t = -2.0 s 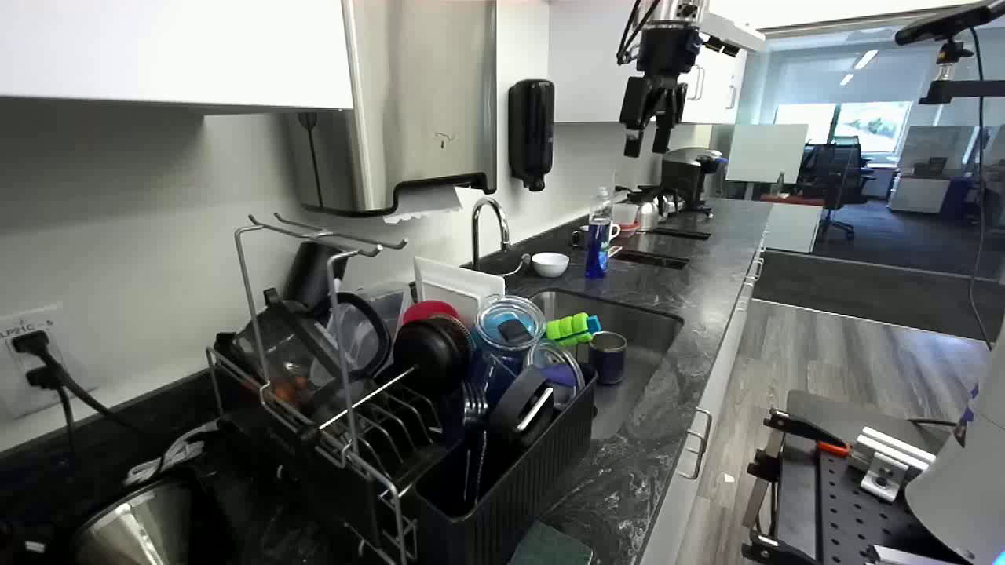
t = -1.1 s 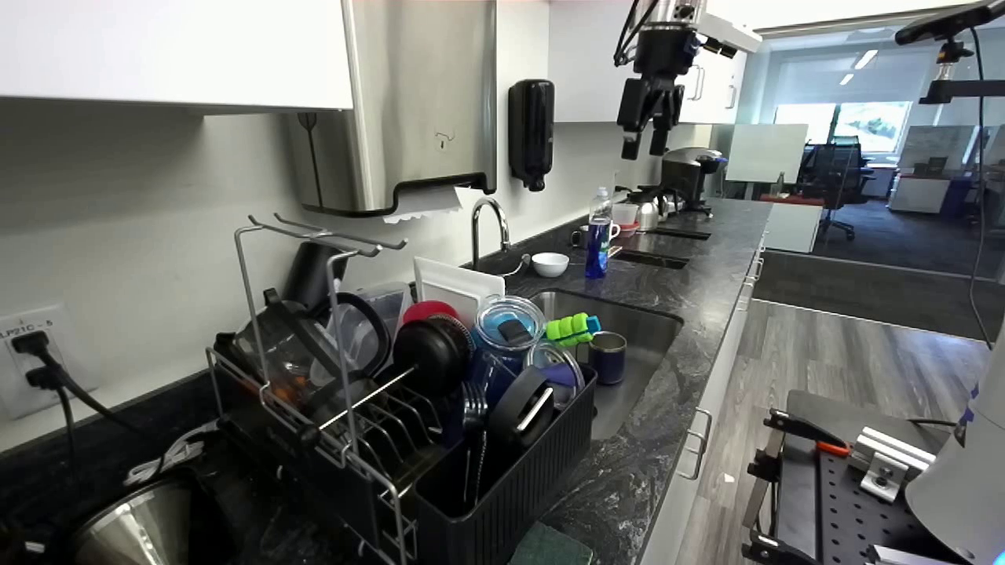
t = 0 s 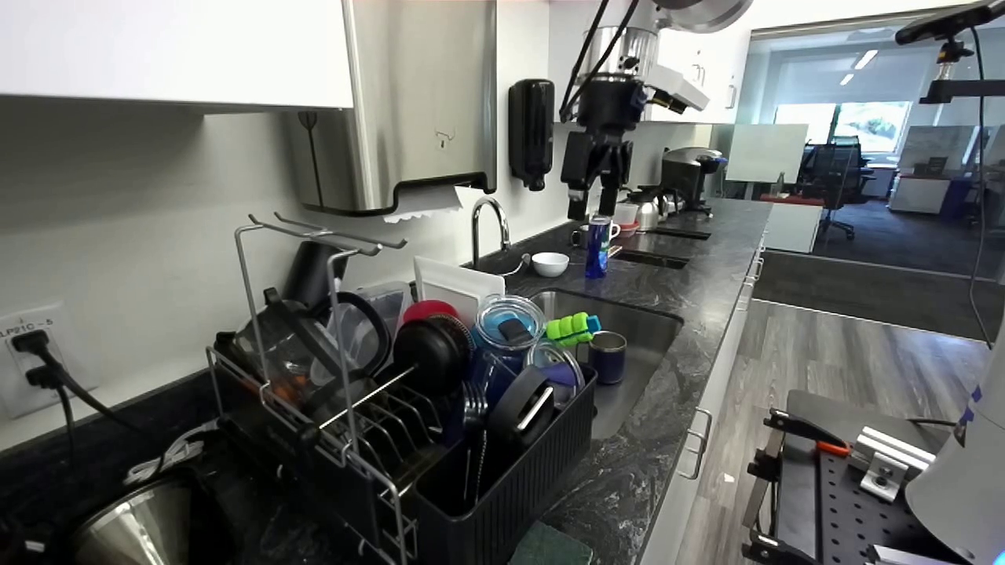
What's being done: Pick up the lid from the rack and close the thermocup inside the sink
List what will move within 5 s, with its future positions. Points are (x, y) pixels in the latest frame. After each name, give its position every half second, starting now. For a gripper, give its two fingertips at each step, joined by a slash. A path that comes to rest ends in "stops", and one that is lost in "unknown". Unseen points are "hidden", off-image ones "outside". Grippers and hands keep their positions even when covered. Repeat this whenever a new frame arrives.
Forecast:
gripper: (603, 214)/(577, 220) (584, 247)/(561, 249) (568, 266)/(549, 270) (563, 269)/(543, 273) (563, 269)/(543, 273) (549, 273)/(529, 278) (538, 293)/(516, 299) (536, 296)/(513, 302) (533, 299)/(510, 304) (527, 306)/(512, 310) (521, 311)/(518, 312)

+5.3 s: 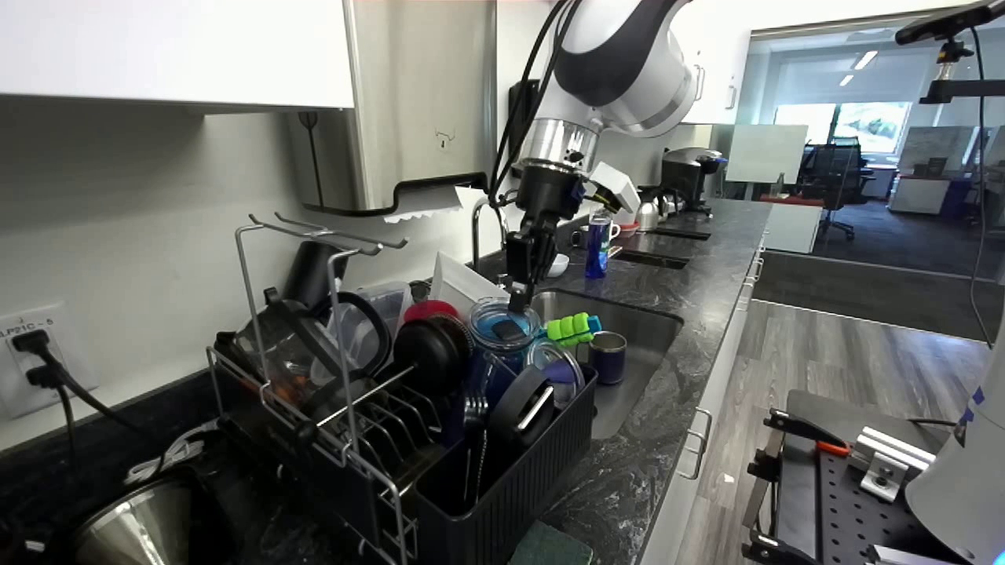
clear round lid: (504, 325) (505, 298) (535, 261) (571, 247) (588, 250) (590, 254) (590, 253) (592, 251) (595, 268) (598, 288) (602, 307)
gripper: (519, 311)/(517, 311) (516, 291)/(514, 292) (545, 253)/(543, 252) (587, 240)/(586, 240) (605, 248)/(603, 247) (605, 249)/(603, 249) (605, 249)/(603, 249) (605, 249)/(603, 248) (622, 255)/(619, 255) (627, 290)/(624, 289) (621, 304)/(617, 303)

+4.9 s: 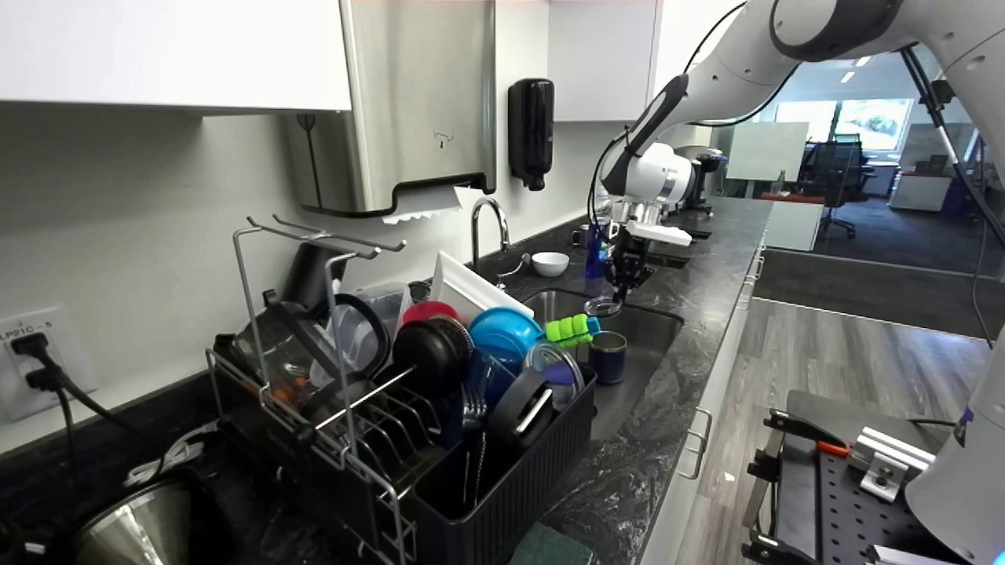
clear round lid: (601, 306) (606, 312) (605, 314) (604, 314) (603, 314) (604, 321) (606, 330) (607, 331) (601, 335) (592, 337) (590, 337)
gripper: (621, 303)/(618, 303) (624, 310)/(621, 309) (621, 313)/(618, 312) (620, 315)/(617, 314) (620, 315)/(616, 314) (621, 326)/(618, 325) (624, 332)/(621, 331) (628, 331)/(625, 331) (622, 336)/(619, 336) (610, 336)/(607, 335) (609, 336)/(606, 335)

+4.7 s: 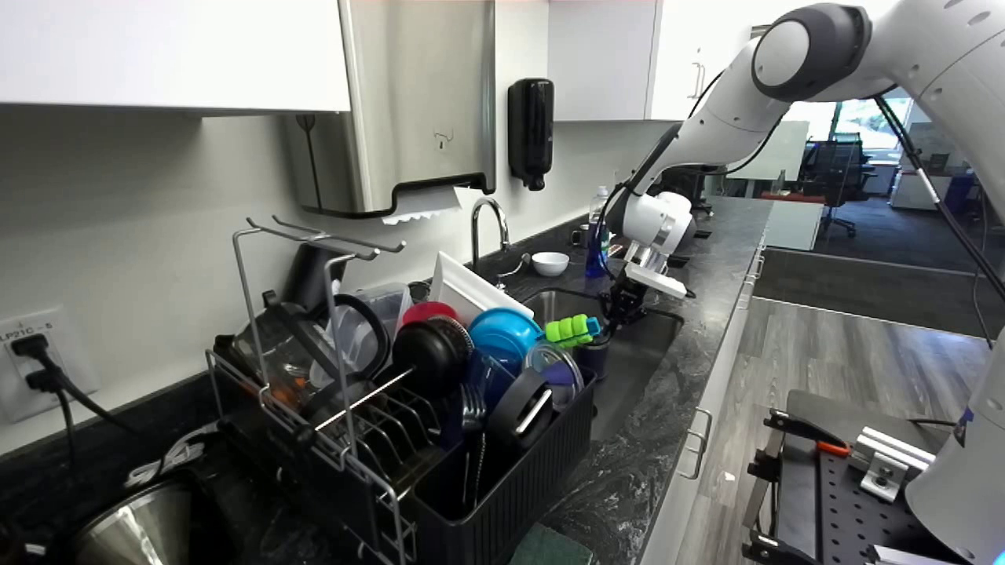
gripper: (610, 336)/(607, 335) (609, 336)/(606, 334) (615, 337)/(601, 331) (623, 331)/(593, 319) (605, 306)/(577, 295) (587, 304)/(574, 303) (588, 309)/(588, 309) (602, 317)/(601, 317) (596, 320)/(596, 320) (597, 328)/(597, 328) (599, 336)/(599, 336)

